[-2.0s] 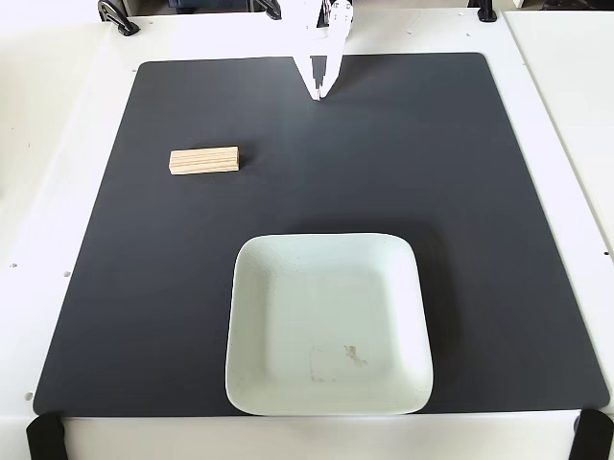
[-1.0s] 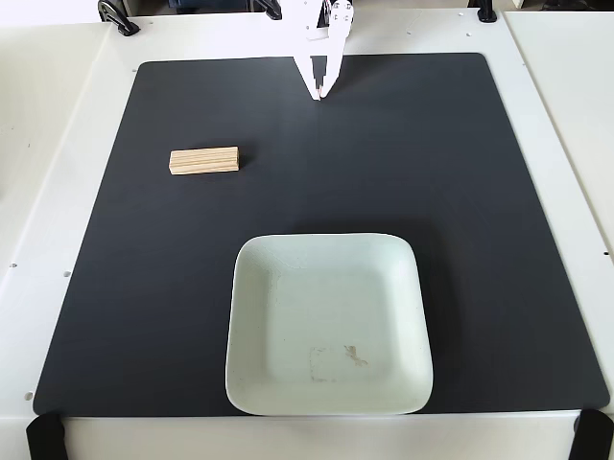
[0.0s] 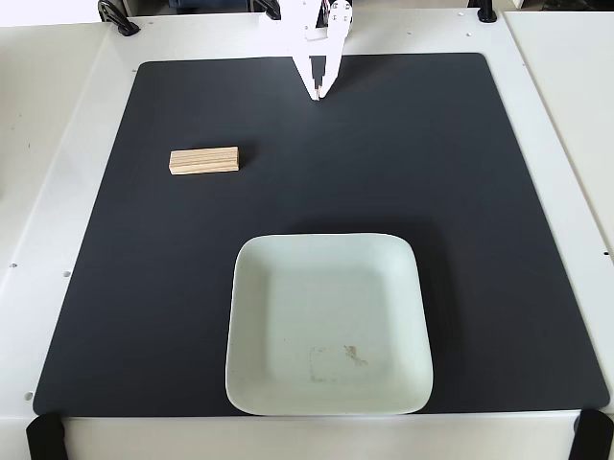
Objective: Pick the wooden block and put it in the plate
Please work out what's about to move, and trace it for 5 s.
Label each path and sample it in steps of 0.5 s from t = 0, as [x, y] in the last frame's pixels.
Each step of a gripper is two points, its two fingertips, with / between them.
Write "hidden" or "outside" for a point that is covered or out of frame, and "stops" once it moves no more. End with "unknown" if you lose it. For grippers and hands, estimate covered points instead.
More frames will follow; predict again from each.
wooden block: [204, 160] [204, 160] [204, 160] [204, 160] [204, 160] [204, 160] [204, 160] [204, 160] [204, 160] [204, 163] [234, 117]
white robot gripper: [316, 99]/[321, 97] [315, 91]/[321, 89] [304, 58]/[310, 56] [255, 47]/[255, 46] [223, 71]/[220, 77] [215, 94]/[214, 116] [224, 116]/[226, 151] [215, 138]/[215, 177] [207, 148]/[206, 185] [204, 155]/[204, 181] [233, 112]/[236, 131]

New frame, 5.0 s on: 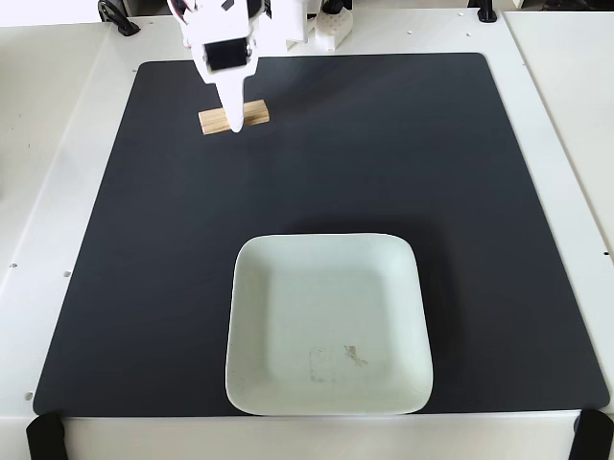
wooden block: [234, 117] [275, 70] [354, 67] [336, 141] [319, 215] [319, 276] [348, 318] stops
white robot gripper: [233, 112]/[236, 131] [263, 70]/[289, 78] [337, 78]/[374, 71] [318, 151]/[357, 147] [299, 224]/[340, 223] [285, 269]/[352, 260] [276, 270]/[409, 238] [293, 206]/[374, 186] [311, 142]/[339, 134] [315, 112]/[322, 109] [311, 105]/[318, 102]

